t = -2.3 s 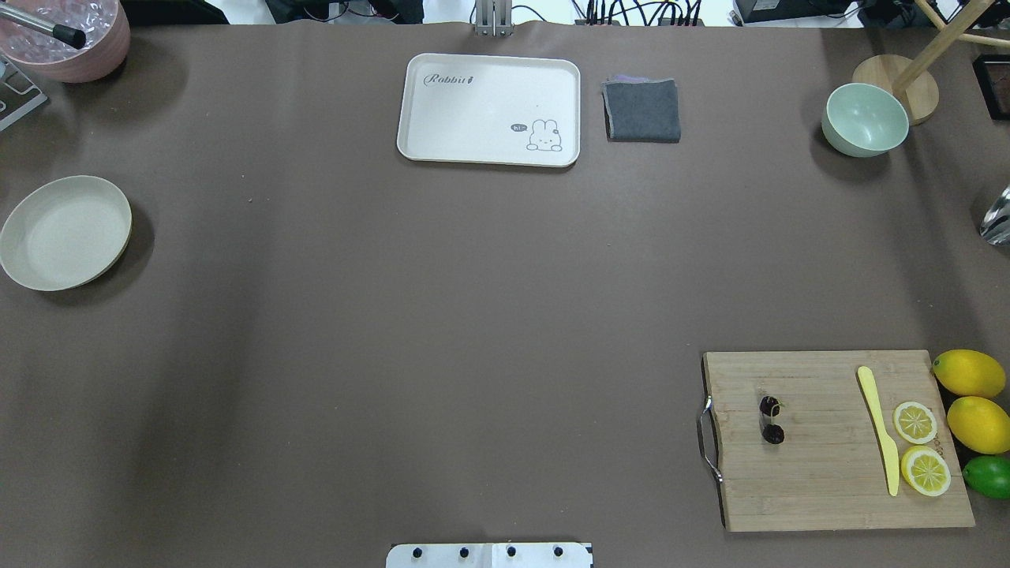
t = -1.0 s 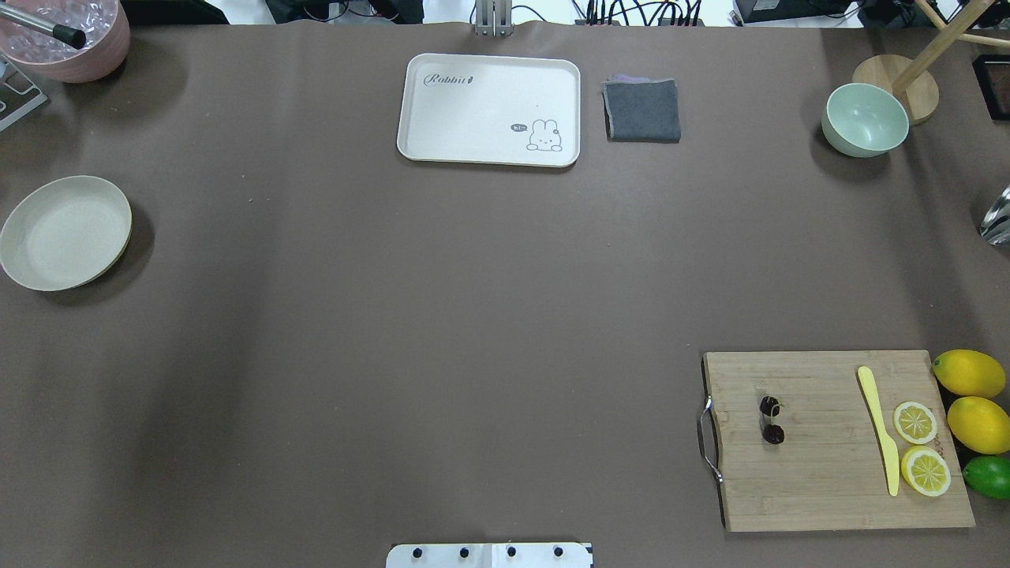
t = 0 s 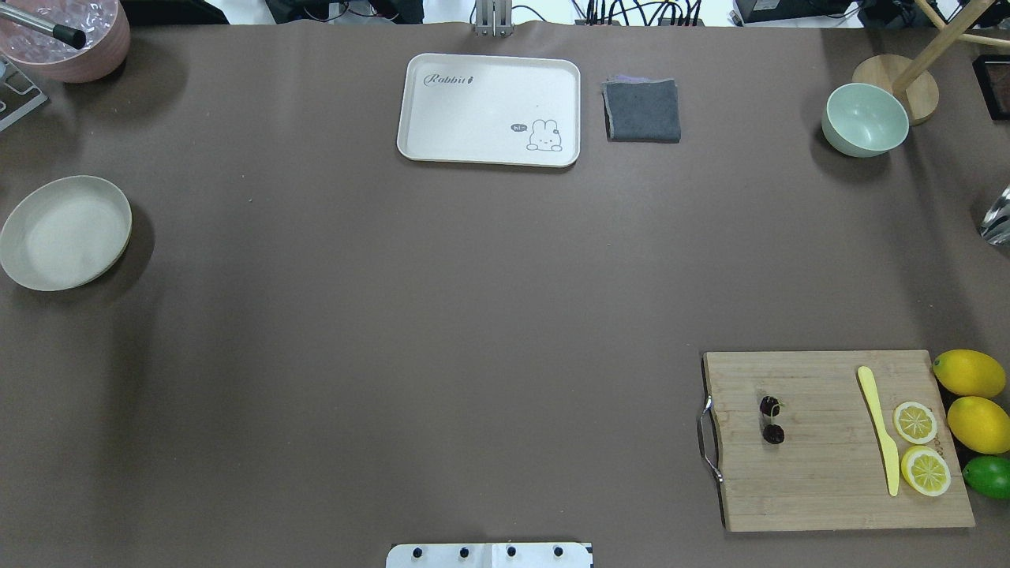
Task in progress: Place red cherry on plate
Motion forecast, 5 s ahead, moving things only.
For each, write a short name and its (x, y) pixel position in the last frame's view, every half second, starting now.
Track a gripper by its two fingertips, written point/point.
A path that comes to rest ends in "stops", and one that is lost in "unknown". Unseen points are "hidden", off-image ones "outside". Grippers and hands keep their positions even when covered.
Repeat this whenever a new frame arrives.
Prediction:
cream round plate: (65, 234) (65, 234) (65, 234) (62, 246) (59, 258) (61, 250) (69, 211) (154, 171) (285, 183) (438, 255) (504, 299)
robot's left gripper: outside outside/(37, 230) outside/(45, 248) (2, 253)/(47, 256) (24, 260)/(38, 261) (24, 254)/(31, 254) (13, 216)/(16, 215) (102, 175)/(104, 174) (295, 216)/(297, 214) (439, 295)/(442, 294) (448, 317)/(451, 316)

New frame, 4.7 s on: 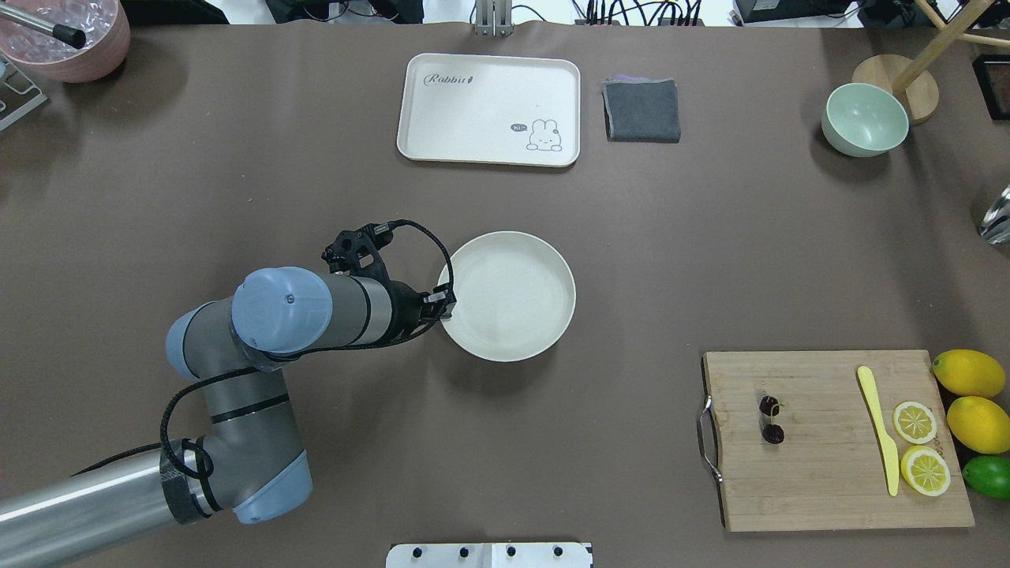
pair of dark red cherries: (772, 420) (772, 420) (772, 420) (772, 420) (772, 420) (772, 420) (772, 420) (772, 420) (771, 417) (768, 404) (730, 376)
robot's left gripper: (450, 310)/(453, 309) (445, 318)/(448, 317) (421, 315)/(454, 301) (350, 256)/(403, 249) (284, 208)/(337, 201) (265, 198)/(319, 189) (253, 185)/(308, 183) (252, 182)/(307, 180) (254, 181)/(309, 179) (255, 180)/(310, 179) (223, 161)/(279, 164)
robot's right gripper: outside outside outside (984, 194)/outside (858, 247)/(924, 254) (774, 319)/(840, 326) (746, 381)/(812, 384) (759, 406)/(821, 407) (777, 414)/(797, 414) (785, 395)/(788, 395) (724, 357)/(726, 357)

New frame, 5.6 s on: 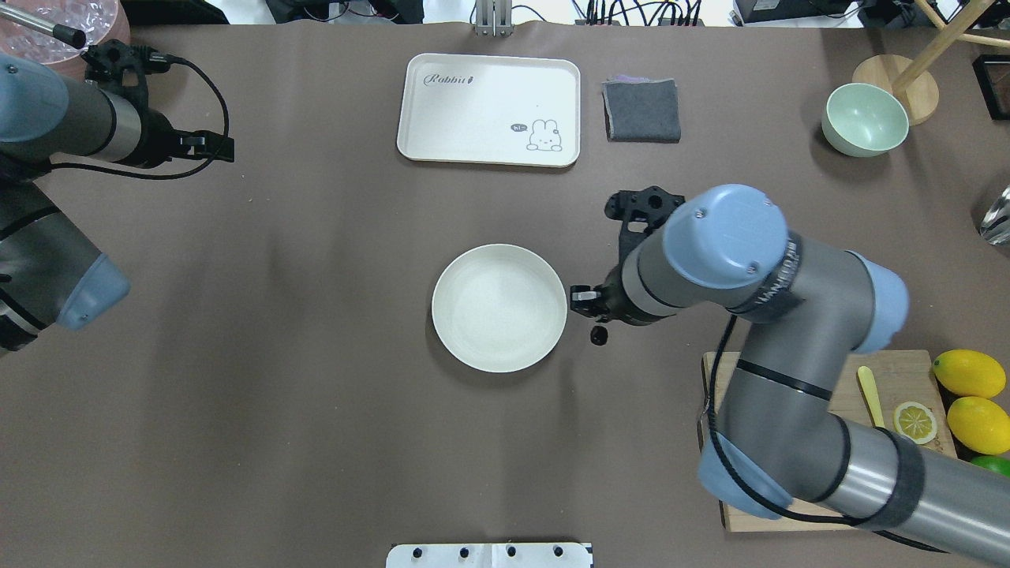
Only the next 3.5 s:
pair of dark red cherries: (597, 320) (540, 315) (511, 316) stops
robot's left gripper: (172, 156)/(228, 156) (162, 156)/(219, 155) (160, 158)/(216, 157) (137, 173)/(192, 173) (42, 155)/(100, 157) outside outside outside
robot's right gripper: (571, 299)/(573, 299) (513, 298)/(515, 298) (489, 315)/(517, 314) (499, 282)/(560, 284) (673, 221)/(739, 214) (902, 175)/(966, 161) outside outside

